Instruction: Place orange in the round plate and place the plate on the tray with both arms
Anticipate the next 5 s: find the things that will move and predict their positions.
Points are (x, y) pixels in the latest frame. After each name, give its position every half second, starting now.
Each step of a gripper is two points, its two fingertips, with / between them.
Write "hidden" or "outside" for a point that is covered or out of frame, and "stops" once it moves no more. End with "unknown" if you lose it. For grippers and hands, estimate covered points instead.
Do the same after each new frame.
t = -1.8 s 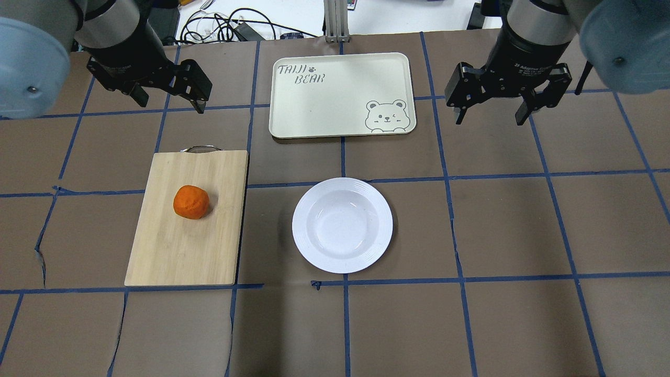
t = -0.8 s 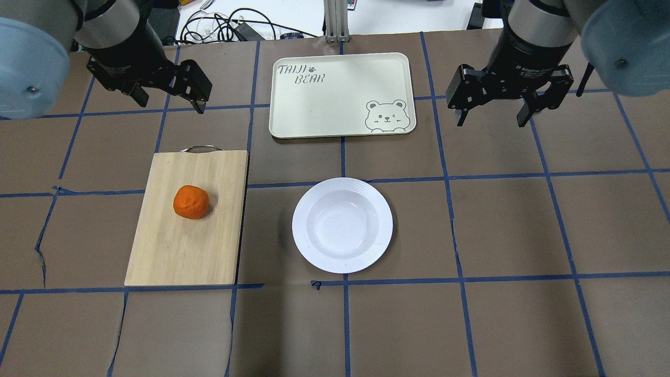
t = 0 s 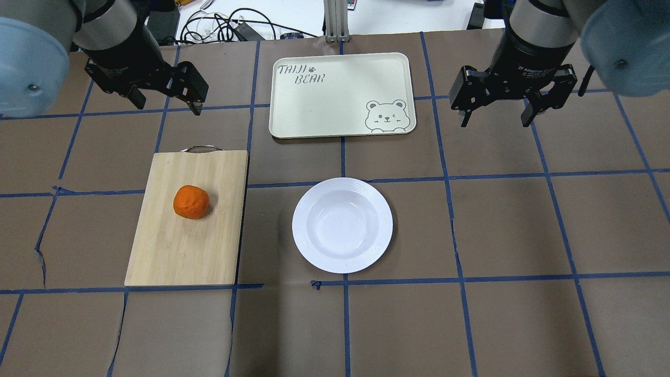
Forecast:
orange: (191, 202) (191, 202) (191, 202) (193, 202) (201, 198) (271, 199) (324, 215) (342, 226) stops
robot's left gripper: (145, 106)/(197, 110) (148, 138)/(195, 136) (166, 184)/(206, 180) (177, 200)/(213, 199) (184, 198)/(213, 198) (252, 193)/(282, 186) (319, 224)/(349, 212) (330, 230)/(358, 219) (326, 218)/(363, 204) (297, 174)/(342, 161) (253, 133)/(307, 121)
robot's right gripper: (465, 123)/(521, 123) (465, 123)/(521, 124) (465, 123)/(521, 124) (465, 123)/(521, 123) (465, 123)/(521, 124) (465, 123)/(522, 124) (466, 123)/(522, 123) (468, 122)/(524, 122) (478, 120)/(535, 119) (480, 128)/(535, 129) (436, 132)/(479, 139)

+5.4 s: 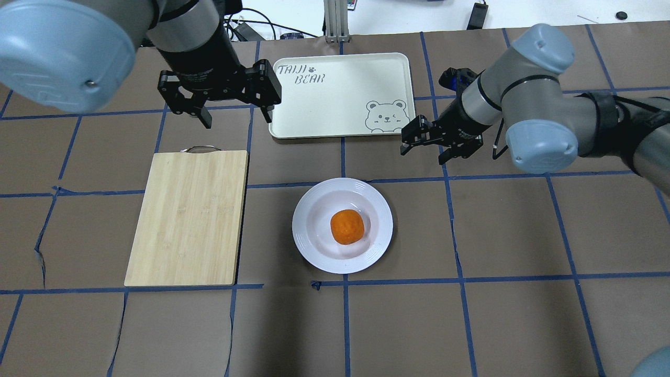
orange: (347, 226) (347, 226) (347, 226) (347, 226) (336, 221) (324, 192) (312, 156) (322, 122) (337, 91) (338, 96) (338, 100)
white round plate: (342, 225) (342, 225) (342, 225) (342, 225) (339, 220) (335, 192) (330, 157) (335, 120) (343, 85) (343, 90) (344, 94)
robot's left gripper: (212, 124)/(267, 117) (175, 116)/(228, 111) (162, 119)/(217, 114) stops
robot's right gripper: (405, 151)/(441, 160) (372, 172)/(403, 179) (359, 189)/(388, 195) (352, 199)/(379, 204) (356, 202)/(371, 205) (361, 194)/(364, 194) (356, 149)/(358, 150) (370, 104)/(372, 105) (370, 82)/(372, 83) (369, 88)/(370, 89) (369, 93)/(370, 94)

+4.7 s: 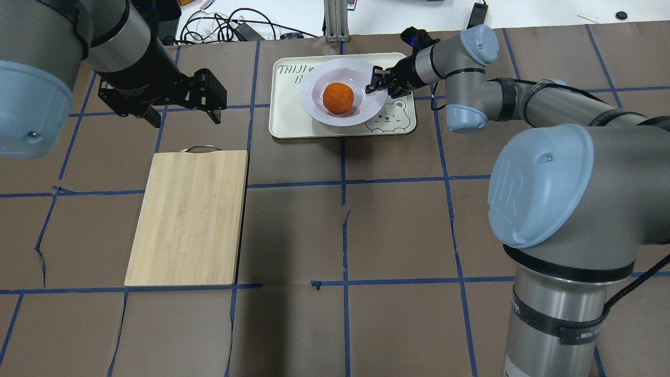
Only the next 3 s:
robot's right gripper: (368, 90)/(370, 91) (369, 93)/(371, 94) (366, 83)/(382, 90) (379, 64)/(408, 74) (406, 69)/(444, 80) (450, 90)/(500, 94) (458, 103)/(512, 106)

